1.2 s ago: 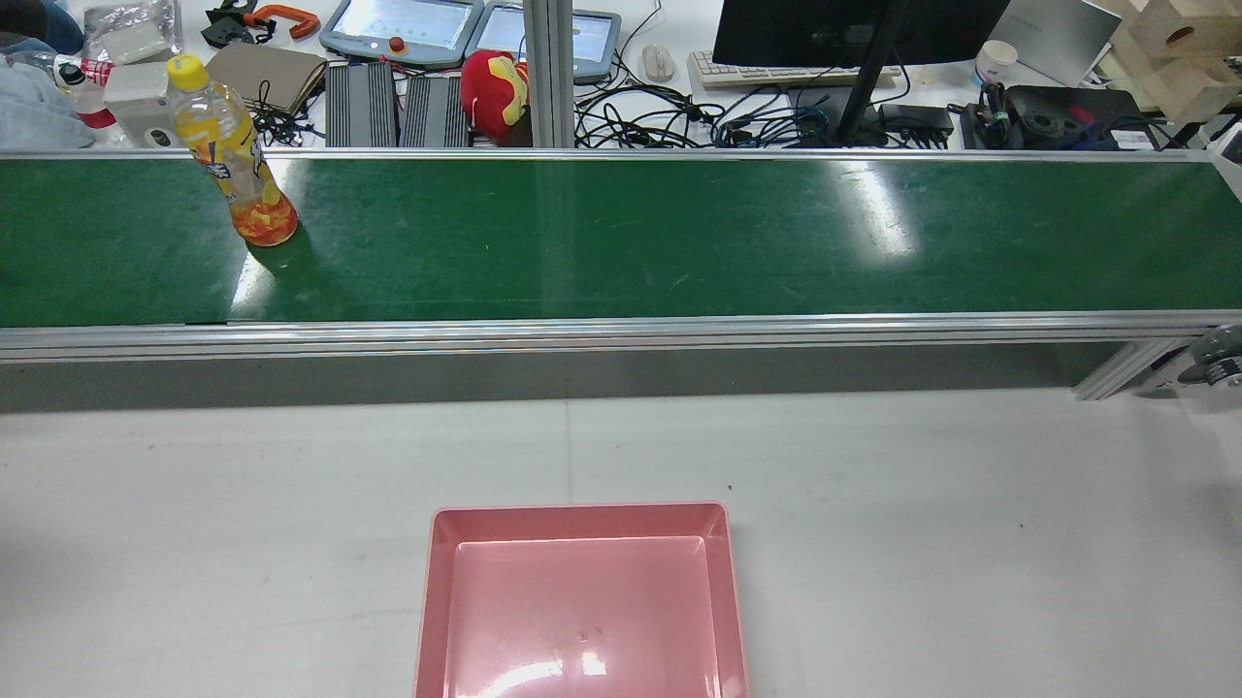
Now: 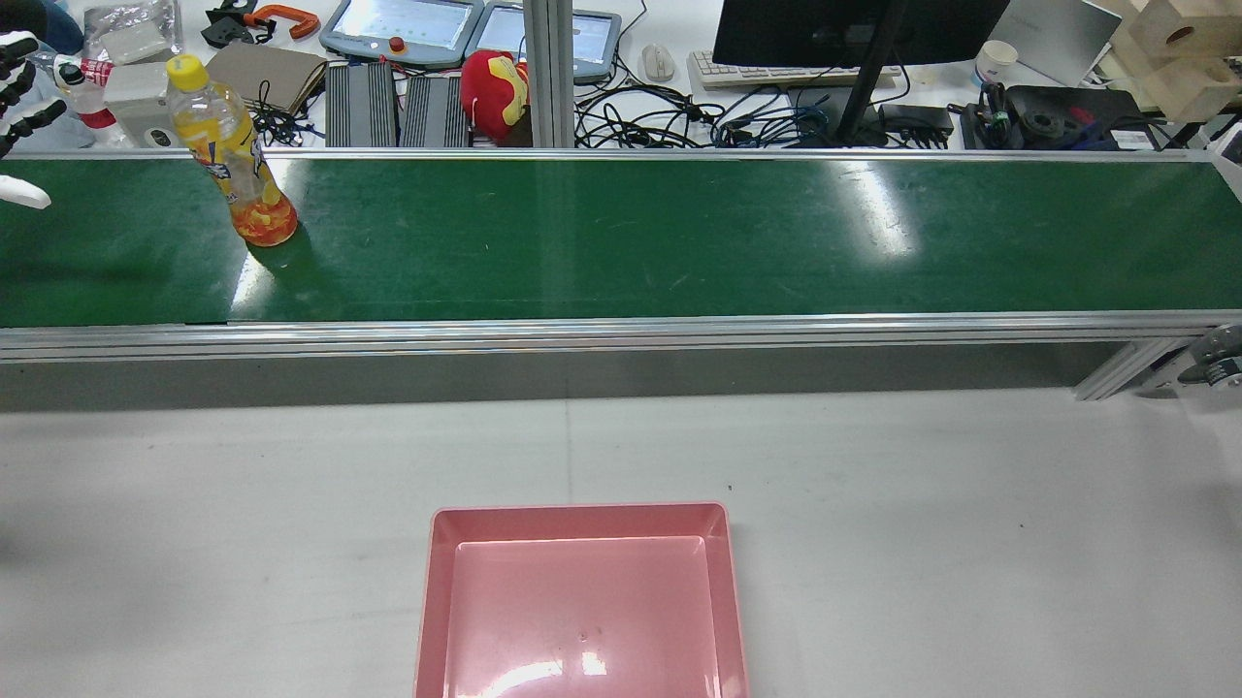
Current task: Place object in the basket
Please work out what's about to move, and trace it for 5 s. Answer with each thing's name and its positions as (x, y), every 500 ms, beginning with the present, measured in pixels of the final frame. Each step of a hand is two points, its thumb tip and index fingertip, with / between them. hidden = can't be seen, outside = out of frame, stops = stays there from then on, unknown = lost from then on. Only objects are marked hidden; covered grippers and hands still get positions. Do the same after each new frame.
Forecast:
orange drink bottle with yellow cap: (233, 159) (233, 159) (233, 159) (238, 158) (244, 158) (257, 169) (327, 249) (397, 329) (470, 501) (510, 609) (521, 646)
five-fingered robot hand: (47, 200)/(35, 45) (124, 201)/(122, 50) (201, 203)/(208, 55) (245, 193)/(256, 72) (263, 178)/(277, 101) (275, 176)/(295, 145) (342, 262)/(371, 233) (409, 349)/(446, 321) (487, 537)/(533, 489) (522, 653)/(590, 561) (519, 687)/(618, 536)

